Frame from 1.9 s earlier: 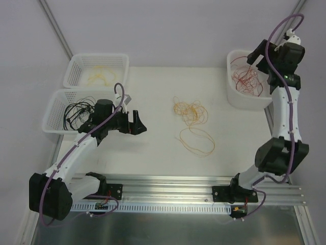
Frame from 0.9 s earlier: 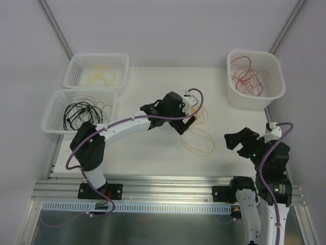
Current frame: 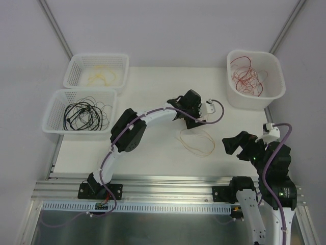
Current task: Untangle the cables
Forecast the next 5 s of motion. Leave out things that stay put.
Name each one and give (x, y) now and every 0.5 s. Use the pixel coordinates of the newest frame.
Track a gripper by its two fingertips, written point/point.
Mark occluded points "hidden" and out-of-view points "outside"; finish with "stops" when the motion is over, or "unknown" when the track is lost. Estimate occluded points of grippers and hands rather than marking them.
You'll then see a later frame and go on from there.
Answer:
thin orange cable: (193, 122) (192, 128) (186, 136) (175, 136) (172, 135) (172, 134) (173, 131) (165, 107) (134, 80) (113, 80) (114, 81)
robot's left gripper: (192, 110)/(196, 126) (193, 126)/(193, 127) (182, 132)/(183, 133) (171, 121)/(171, 122) (159, 120)/(170, 125) (154, 119)/(168, 125) (161, 125)/(162, 125) (160, 90)/(160, 90) (107, 34)/(107, 34) (95, 71)/(107, 65) (119, 61)/(136, 61)
robot's right gripper: (224, 139)/(240, 143) (224, 140)/(240, 144) (223, 141)/(239, 145) (221, 142)/(237, 145) (220, 143)/(236, 146) (220, 143)/(235, 147) (219, 144)/(235, 147) (219, 144)/(235, 148) (218, 145)/(234, 149) (217, 147)/(233, 151) (217, 147)/(233, 151)

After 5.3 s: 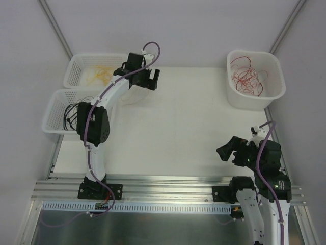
thin orange cable: (114, 81) (114, 81) (114, 81) (114, 81) (113, 80) (113, 79) (109, 76) stops
robot's left gripper: (141, 81)/(156, 86) (134, 92)/(148, 97) (136, 96)/(148, 102) (140, 99)/(149, 104) (144, 100)/(150, 103) (147, 101)/(147, 101) (107, 37)/(108, 37) (98, 66)/(98, 66) (98, 64)/(99, 63) (96, 62)/(107, 59) (91, 61)/(107, 55)

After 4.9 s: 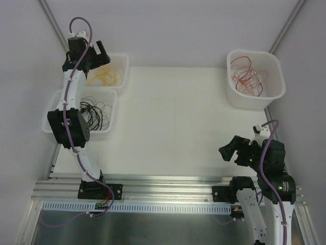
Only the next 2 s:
robot's left gripper: (93, 64)/(109, 58) (74, 88)/(96, 86) (77, 138)/(100, 140) (70, 149)/(92, 149) (68, 150)/(90, 147)
robot's right gripper: (220, 149)/(237, 152) (231, 146)/(251, 148) (238, 151)/(259, 153) (242, 155)/(264, 159) (242, 156)/(263, 159)

